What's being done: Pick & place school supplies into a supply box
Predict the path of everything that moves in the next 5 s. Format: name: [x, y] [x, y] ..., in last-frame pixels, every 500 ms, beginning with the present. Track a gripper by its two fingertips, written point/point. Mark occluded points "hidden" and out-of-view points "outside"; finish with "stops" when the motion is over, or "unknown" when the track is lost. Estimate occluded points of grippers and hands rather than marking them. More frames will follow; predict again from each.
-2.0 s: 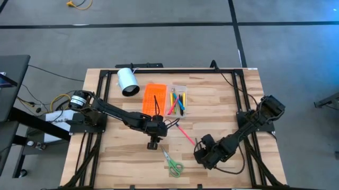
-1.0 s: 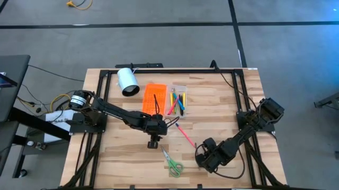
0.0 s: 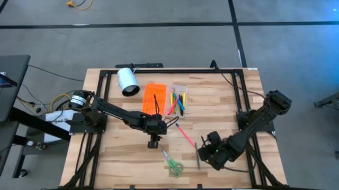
black pen: [205, 147] [196, 126] [184, 105] [181, 105] [179, 105] stops
robot's left gripper: [163, 133]/[162, 138] [162, 133]/[161, 138] [159, 125]/[159, 130] [153, 121]/[154, 126] [153, 121]/[153, 126] [166, 124]/[166, 130] [178, 129]/[177, 135] [184, 132]/[181, 137] [183, 131]/[181, 135] [183, 129]/[181, 134] [186, 130]/[184, 134]
robot's right gripper: [206, 148]/[206, 148] [197, 127]/[197, 127] [183, 103]/[183, 103] [178, 103]/[178, 103] [176, 101]/[180, 99] [192, 114]/[195, 109] [208, 129]/[211, 125] [212, 140]/[214, 137] [210, 144]/[212, 141] stops

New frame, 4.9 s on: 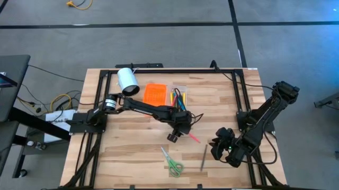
pink pen with blue tip: [188, 134] [188, 134] [187, 134] [185, 134] [179, 134] [172, 135] [173, 133] [176, 112] [178, 101] [178, 99] [174, 101]
robot's left gripper: [186, 130]/[183, 134] [185, 128]/[182, 132] [183, 130]/[181, 134] [178, 132]/[177, 132] [173, 134]/[173, 134] [164, 136]/[164, 136] [168, 135]/[168, 135] [173, 115]/[173, 115] [172, 99]/[172, 99] [175, 101]/[175, 101] [171, 100]/[173, 101]

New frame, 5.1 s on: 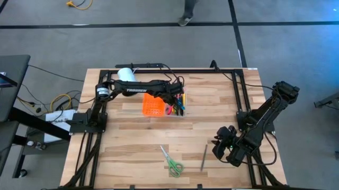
gray pencil: [204, 157] [204, 157] [204, 157] [204, 157] [204, 157] [204, 157] [204, 157] hidden hidden [195, 154] [189, 153]
robot's left gripper: [171, 100]/[173, 101] [174, 102]/[175, 104] [169, 113]/[169, 116] [151, 123]/[151, 127] [143, 117]/[143, 121] stops
robot's right gripper: [212, 141]/[214, 138] [212, 141]/[214, 138] [209, 147]/[212, 145] [198, 156]/[201, 155] [204, 158]/[207, 157] [205, 153]/[208, 153] [205, 153]/[207, 153] [203, 159]/[206, 158] [203, 157]/[204, 157] [195, 154]/[195, 154] [189, 152]/[189, 152]

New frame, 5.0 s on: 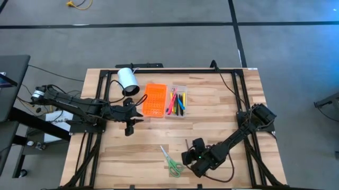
gray pencil: [189, 153] [182, 146] [173, 120] [174, 100] [176, 96] [178, 98] [178, 101] [179, 103] hidden [179, 104] [179, 104]
robot's left gripper: [144, 117]/[144, 120] [144, 116]/[144, 120] [144, 115]/[144, 119] [144, 115]/[144, 119] [144, 115]/[144, 119] [144, 115]/[144, 119] [144, 114]/[144, 118] [144, 115]/[144, 118] [152, 125]/[152, 128] [168, 140]/[168, 143] [176, 157]/[176, 160]
robot's right gripper: [189, 152]/[189, 152] [182, 146]/[182, 146] [179, 118]/[179, 118] [176, 100]/[176, 100] [175, 96]/[175, 96] [178, 97]/[178, 97] [179, 98]/[180, 98] [178, 99]/[180, 98] [176, 110]/[178, 108] [197, 122]/[198, 119] [210, 126]/[210, 123]

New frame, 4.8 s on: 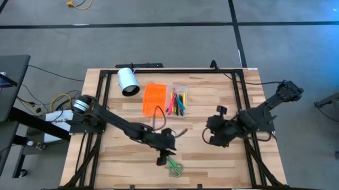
green-handled scissors: [172, 163] [172, 163] [172, 163] [172, 163] hidden hidden hidden [157, 149] [160, 143] [164, 132] [170, 116]
robot's left gripper: [176, 150]/[176, 154] [176, 167]/[175, 171] [175, 165]/[173, 168] [175, 167]/[173, 170] [176, 165]/[174, 168] [163, 154]/[161, 157] [161, 152]/[160, 155] [162, 143]/[162, 146] [163, 139]/[164, 142] [172, 131]/[172, 134] [178, 122]/[179, 124]
robot's right gripper: [206, 125]/[206, 122] [215, 128]/[216, 125] [221, 133]/[222, 130] [223, 135]/[224, 132] [223, 134]/[224, 131] [223, 133]/[224, 130] stops

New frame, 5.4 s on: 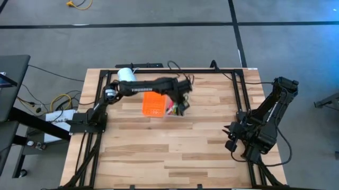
black pen: [178, 105] [178, 105] [177, 105] [177, 106] [177, 106] [177, 106] [177, 106] [177, 106] [177, 106] [178, 108] [180, 116]
gray pencil: [179, 104] [179, 104] [178, 105] [177, 105] [177, 105] [177, 105] [177, 105] [177, 105] [178, 105] [179, 107] [181, 116]
green-handled scissors: [176, 101] [179, 95] [177, 97] [176, 100] [176, 101] [175, 102] [175, 102] [175, 102] [175, 102] [177, 105] [179, 113]
clear supply box with orange lid: [165, 101] [165, 101] [164, 101] [164, 101] [164, 101] [164, 101] [164, 101] [164, 101] [164, 101] [165, 104] [166, 113]
robot's left gripper: [180, 100]/[182, 102] [182, 87]/[184, 88] [180, 89]/[181, 91] [179, 93]/[181, 95] [178, 94]/[181, 97] [181, 89]/[185, 93] [166, 90]/[168, 94] [158, 97]/[160, 102] [158, 101]/[159, 106] [161, 107]/[162, 111] [163, 116]/[164, 121]

